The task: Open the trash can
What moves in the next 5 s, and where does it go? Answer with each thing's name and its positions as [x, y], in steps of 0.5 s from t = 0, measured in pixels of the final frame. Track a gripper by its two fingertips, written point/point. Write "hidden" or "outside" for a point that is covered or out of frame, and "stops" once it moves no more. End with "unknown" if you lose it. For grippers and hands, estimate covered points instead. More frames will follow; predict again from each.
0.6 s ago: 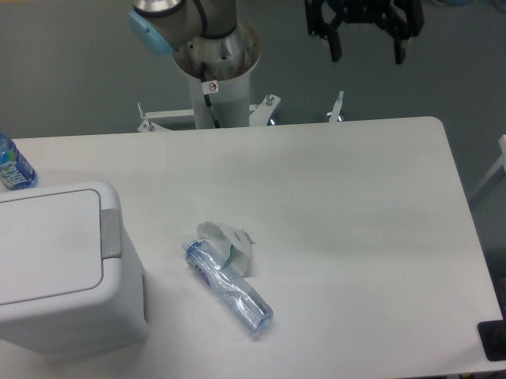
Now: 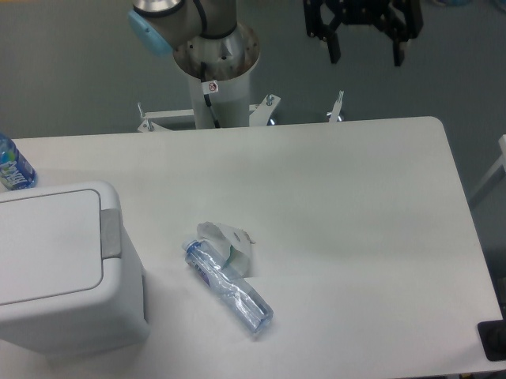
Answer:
gripper: [382, 71]/[323, 70] [372, 111]/[308, 114] [317, 175]/[253, 180] [261, 208]/[197, 215] [206, 241]/[141, 245] [181, 246]/[116, 249] [172, 248]/[108, 253] [169, 251]/[105, 256] [169, 252]/[105, 257] [169, 253]/[106, 258] [169, 252]/[101, 258]

